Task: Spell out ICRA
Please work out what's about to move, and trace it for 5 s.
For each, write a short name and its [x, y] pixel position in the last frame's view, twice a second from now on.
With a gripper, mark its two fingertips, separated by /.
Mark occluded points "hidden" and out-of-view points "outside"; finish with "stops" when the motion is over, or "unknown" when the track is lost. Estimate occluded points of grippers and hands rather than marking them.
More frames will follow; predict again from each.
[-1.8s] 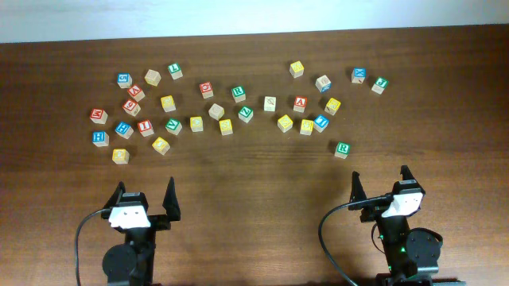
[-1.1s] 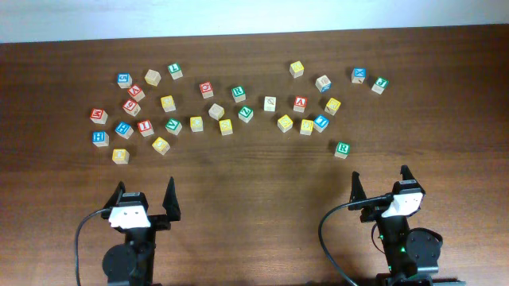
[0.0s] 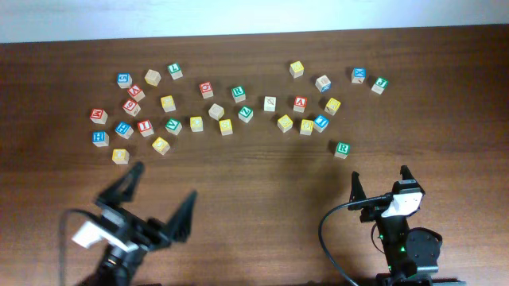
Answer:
red letter I block: [146, 128] hidden hidden [146, 128] [146, 128] [146, 128] [150, 129] [177, 136] [224, 166] stops
robot's left gripper: [141, 162]/[187, 187] [134, 157]/[174, 146] [137, 136]/[173, 124] [132, 126]/[166, 115] [136, 126]/[160, 117] [139, 131]/[151, 126] [143, 124]/[150, 122] [186, 140]/[193, 138] [223, 162]/[230, 162] [214, 163]/[226, 161] [211, 158]/[229, 156]

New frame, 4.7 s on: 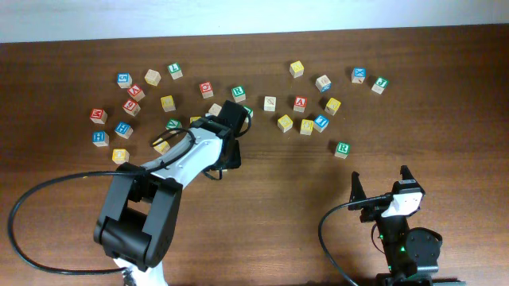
robot's left gripper: [210, 163]/[228, 161] [212, 159]/[234, 157] [130, 143]/[170, 127] [125, 117]/[161, 98] [140, 130]/[174, 118] [162, 124]/[191, 115] [181, 123]/[207, 120] [185, 126]/[206, 123] [187, 123]/[202, 121] stops

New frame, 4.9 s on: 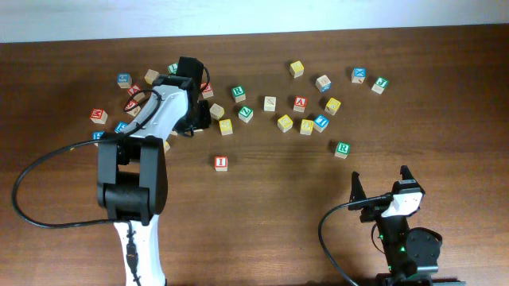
yellow letter C block: [196, 124] [196, 124] [196, 126] [196, 128] [196, 130] [205, 138] [220, 149] [235, 160] stops
robot's left gripper: [189, 127]/[202, 125] [190, 128]/[200, 127] [187, 127]/[198, 126] [186, 132]/[206, 130] [192, 133]/[200, 132] [193, 129]/[200, 128] [242, 155]/[249, 155] [232, 162]/[239, 162] [227, 166]/[241, 165] [230, 125]/[257, 121] [180, 131]/[217, 117]

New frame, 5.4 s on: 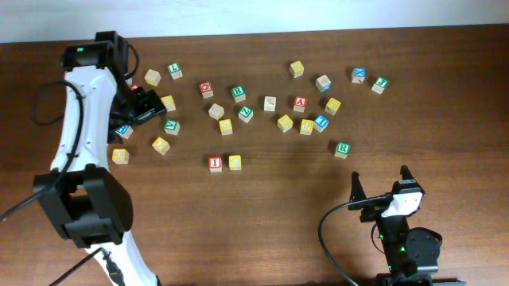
green letter R block: [342, 150] [342, 150] [342, 150] [342, 150] [342, 150] [342, 150] [342, 150] [342, 150] [340, 150] [330, 146] [320, 143]
robot's left gripper: [126, 140]/[161, 120] [111, 139]/[148, 120] stops
robot's right gripper: [355, 173]/[396, 169] [325, 194]/[343, 181] [353, 176]/[385, 146] [329, 119]/[361, 121] [338, 126]/[373, 140] [336, 137]/[367, 151] [330, 141]/[353, 150] [332, 148]/[352, 155] [332, 150]/[349, 156] [328, 147]/[342, 151] [330, 149]/[338, 151]

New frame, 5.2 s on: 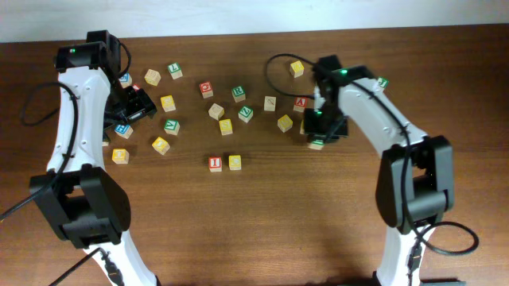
green letter R block: [317, 142] [274, 151] [262, 158] [255, 162] stops
robot's right gripper: [309, 141]/[318, 142] [255, 152]/[263, 150] [251, 163]/[260, 161] [245, 162]/[256, 160] [248, 161]/[257, 160] [250, 160]/[258, 160] [248, 162]/[258, 161] [250, 151]/[268, 149] [251, 129]/[287, 124] [250, 123]/[286, 115] [270, 74]/[304, 84]

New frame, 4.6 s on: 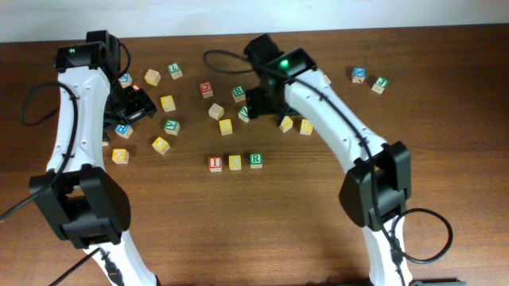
red letter A block: hidden [300, 104] [300, 104] [300, 104] [300, 104] [300, 105] [301, 109] [301, 128] [293, 142] [285, 156] [282, 153]
robot's right gripper: [258, 111]/[295, 109] [271, 78]/[304, 89] [284, 91]/[307, 98] [289, 99]/[306, 104] [292, 101]/[304, 104] [293, 103]/[302, 105] [297, 102]/[305, 103] [288, 134]/[297, 134] [283, 158]/[291, 157] [277, 157]/[285, 157] [275, 152]/[285, 151]

